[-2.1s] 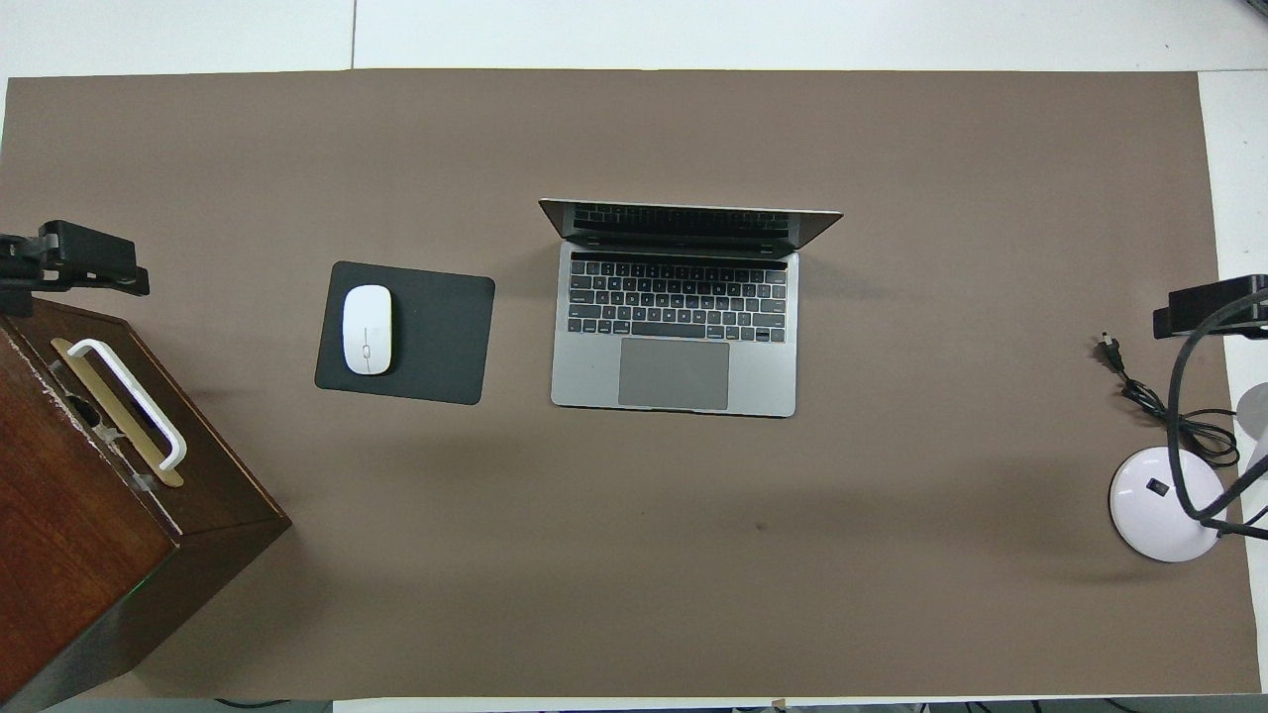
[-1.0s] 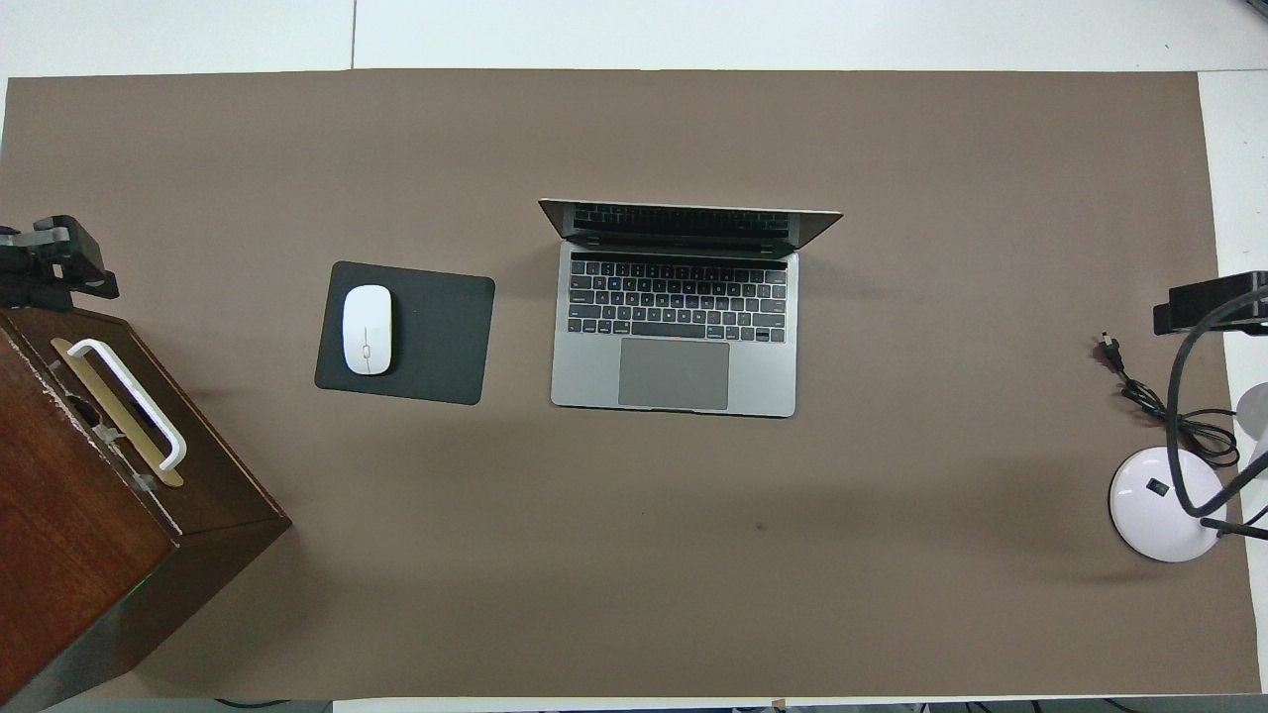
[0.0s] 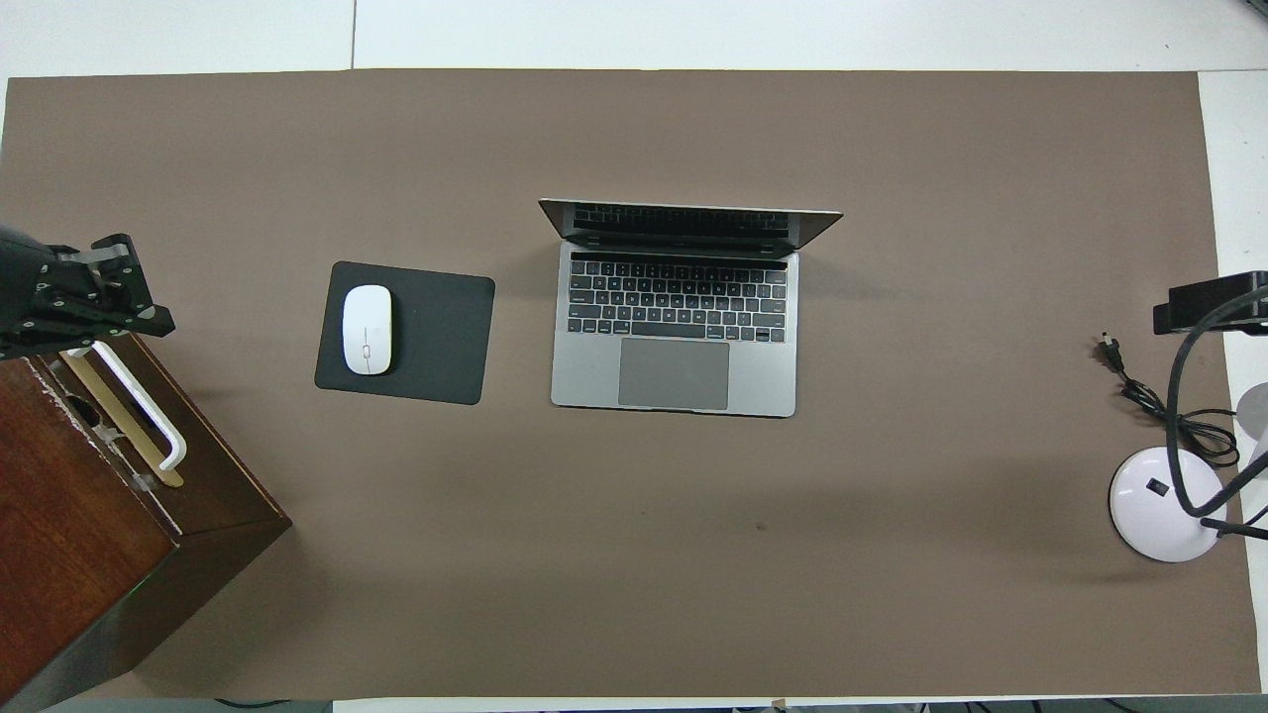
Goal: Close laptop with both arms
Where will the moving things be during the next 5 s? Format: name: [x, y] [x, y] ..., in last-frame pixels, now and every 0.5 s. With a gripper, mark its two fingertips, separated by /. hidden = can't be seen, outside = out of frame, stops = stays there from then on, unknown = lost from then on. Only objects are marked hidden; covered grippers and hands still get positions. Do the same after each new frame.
robot's left gripper: [178, 319]/[177, 320] [272, 316]/[272, 317] [322, 293]/[322, 294] [332, 274]/[332, 275] [390, 298]/[390, 299] [442, 325]/[442, 326] [486, 352]/[487, 352] [509, 364]/[510, 365] [518, 363]/[518, 364] [529, 359]/[530, 360] [548, 358]/[549, 358]

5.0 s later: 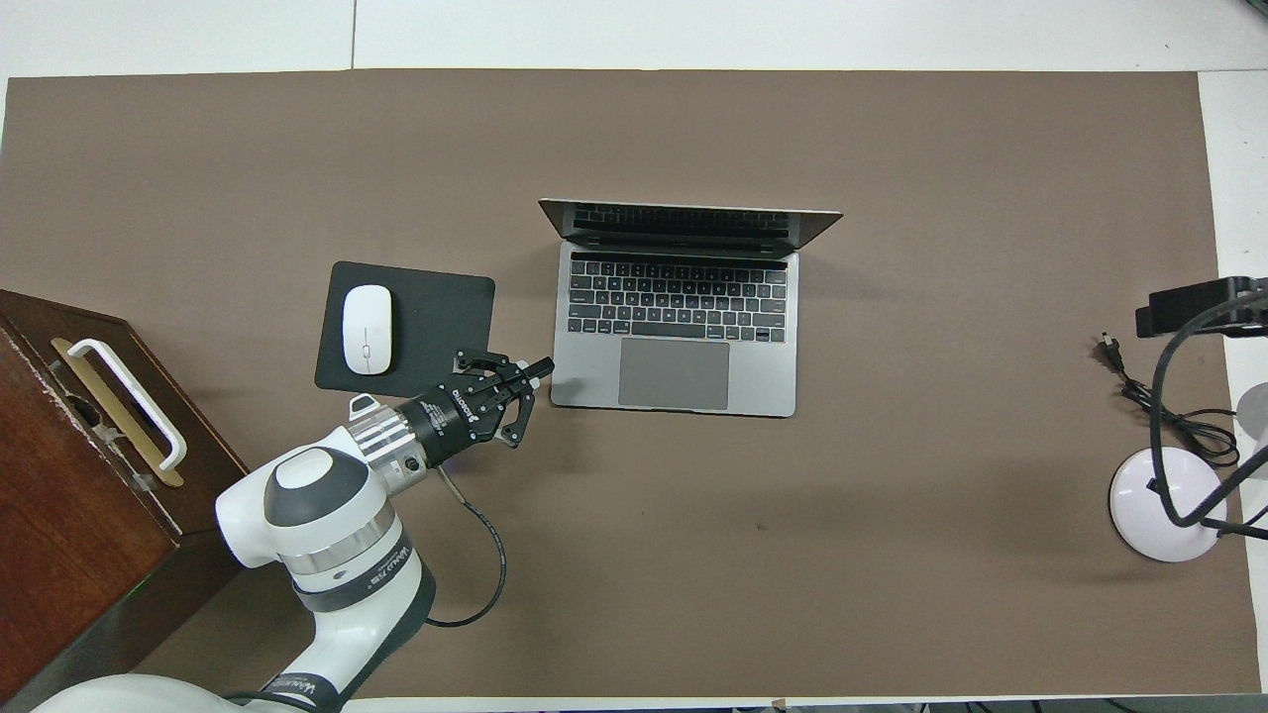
robot's left gripper: [548, 358]/[548, 358] [564, 365]/[564, 365] [573, 375]/[574, 375] stops
robot's right gripper: outside/[1148, 322] outside/[1147, 322] outside/[1147, 322] outside/[1147, 322] outside/[1147, 322] [1239, 323]/[1157, 324] [1190, 310]/[1189, 310] [1083, 253]/[1082, 253] [954, 225]/[952, 225] [855, 196]/[854, 196] [783, 173]/[782, 173]

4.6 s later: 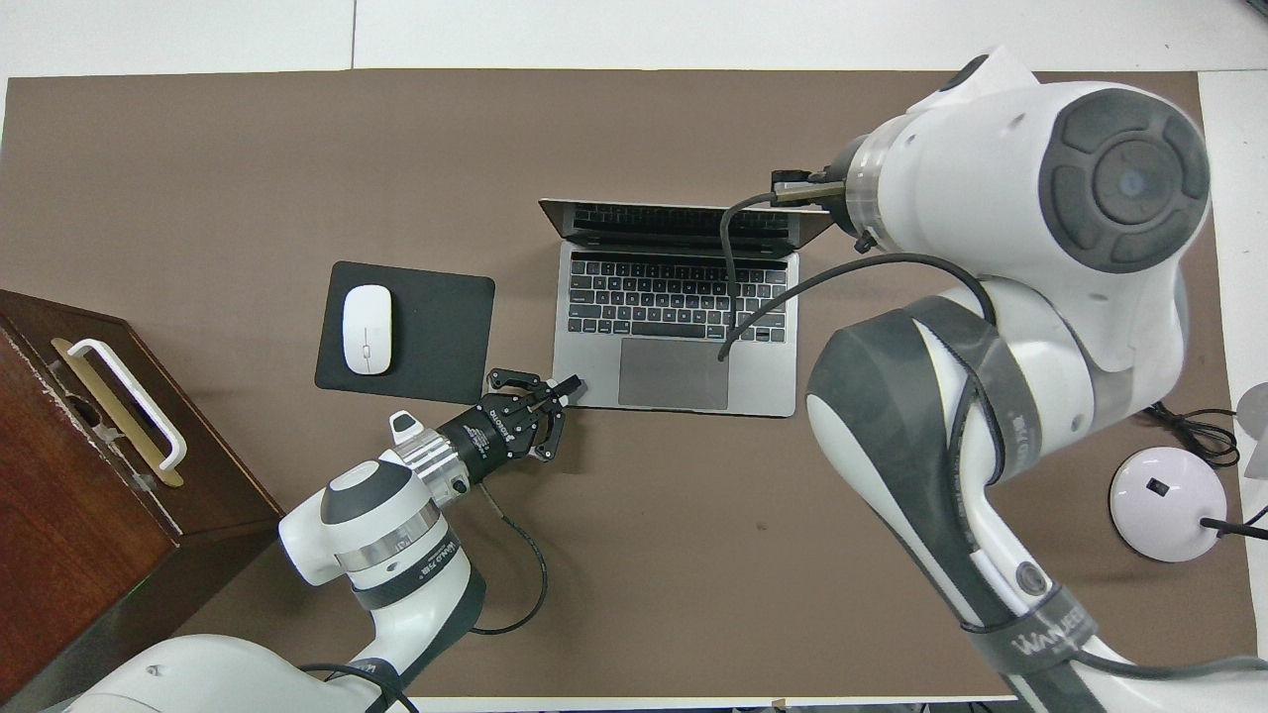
robot's right gripper: [825, 191]/[824, 191] [766, 170]/[765, 170] [719, 170]/[718, 170] [703, 166]/[702, 166] [702, 173]/[701, 173] [700, 182]/[700, 182] [684, 201]/[683, 201] [679, 220]/[678, 220] [677, 241]/[676, 241] [673, 268]/[673, 268] [672, 282]/[671, 282]

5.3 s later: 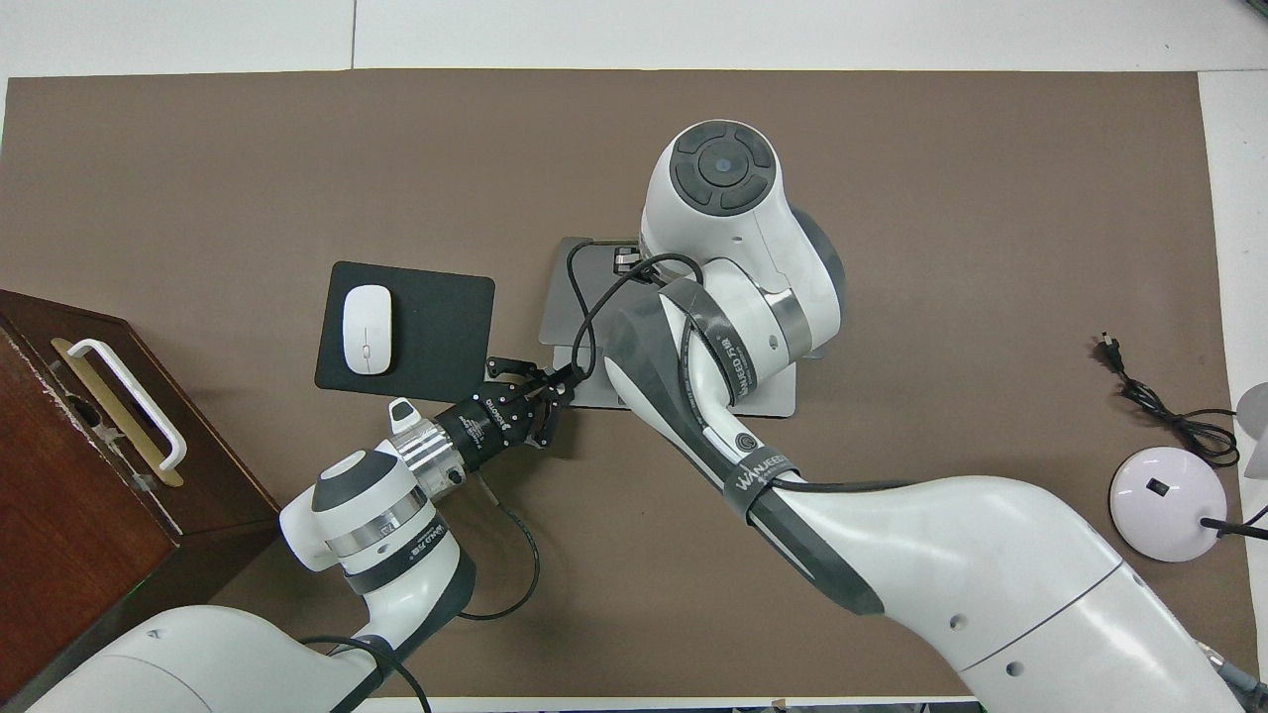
robot's left gripper: [572, 361]/[572, 362] [572, 361]/[572, 362] [571, 361]/[572, 362] [571, 361]/[572, 362] [571, 361]/[572, 362] [571, 361]/[572, 362] [571, 361]/[572, 362] [569, 359]/[569, 359] [559, 347]/[559, 348] [549, 339]/[550, 340] [544, 326]/[545, 327]
robot's right gripper: [672, 290]/[672, 290] [673, 303]/[673, 303] [676, 313]/[676, 313] [678, 317]/[677, 317] [679, 320]/[678, 320] [679, 321]/[678, 321] [682, 306]/[681, 305] [700, 285]/[700, 285] [788, 246]/[787, 246] [882, 222]/[882, 222] [1000, 233]/[999, 233]

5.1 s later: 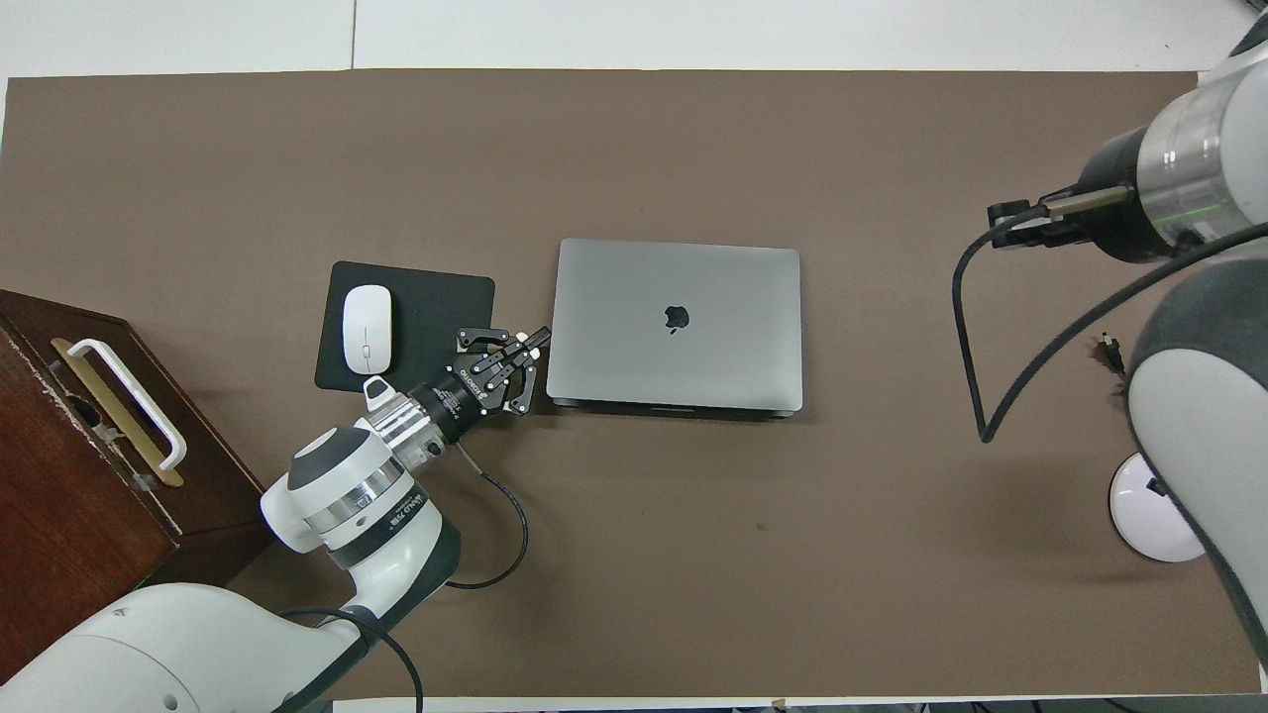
robot's left gripper: [544, 325]/[545, 325] [535, 316]/[535, 317] [509, 290]/[509, 290] [485, 234]/[486, 235] [431, 140]/[431, 141] [357, 103]/[357, 103] [254, 122]/[254, 123] [167, 193]/[167, 194] [152, 269]/[151, 270] [158, 275]/[112, 305] [135, 271]/[40, 306]
robot's right gripper: [1019, 241]/[1017, 241] [1123, 264]/[1062, 272] [1266, 267]/[1137, 280] [1238, 291]/[1117, 302] [1230, 299]/[1111, 310] [1227, 312]/[1109, 323] stops

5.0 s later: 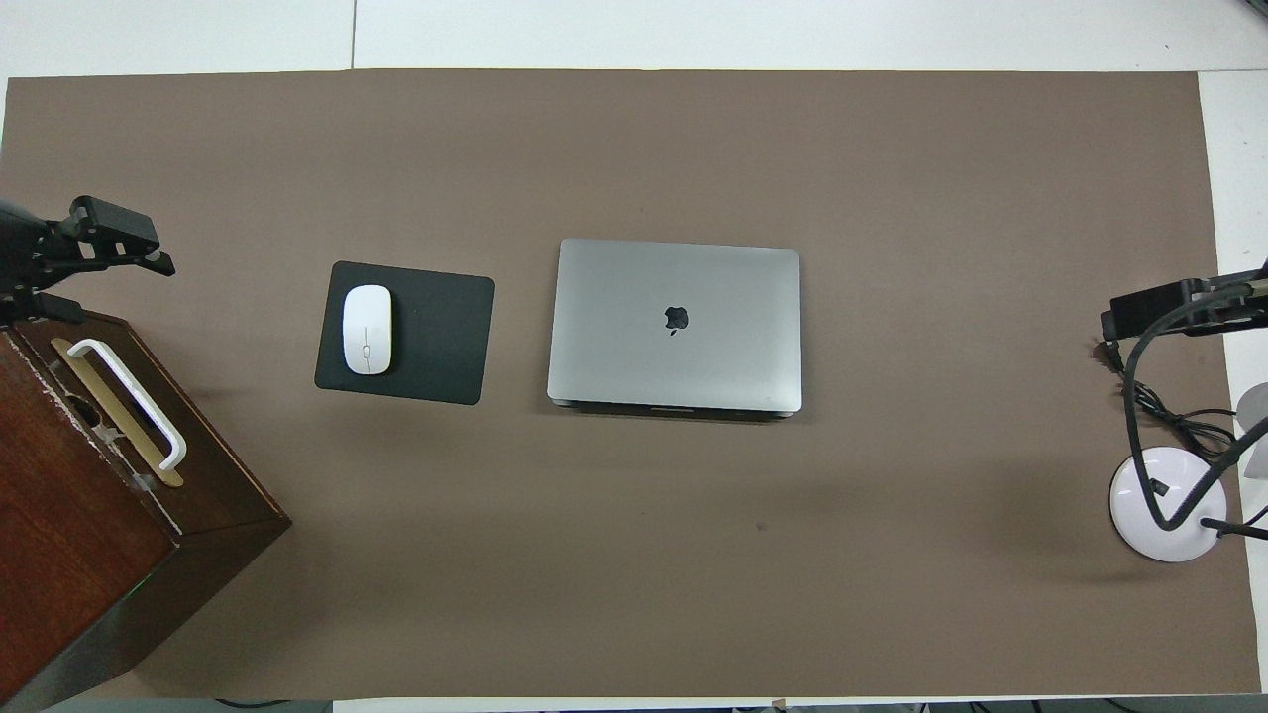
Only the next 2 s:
robot's left gripper: [136, 271]/[41, 306] [115, 287]/[15, 320] [129, 289]/[28, 320] [106, 276]/[2, 302] [100, 261]/outside

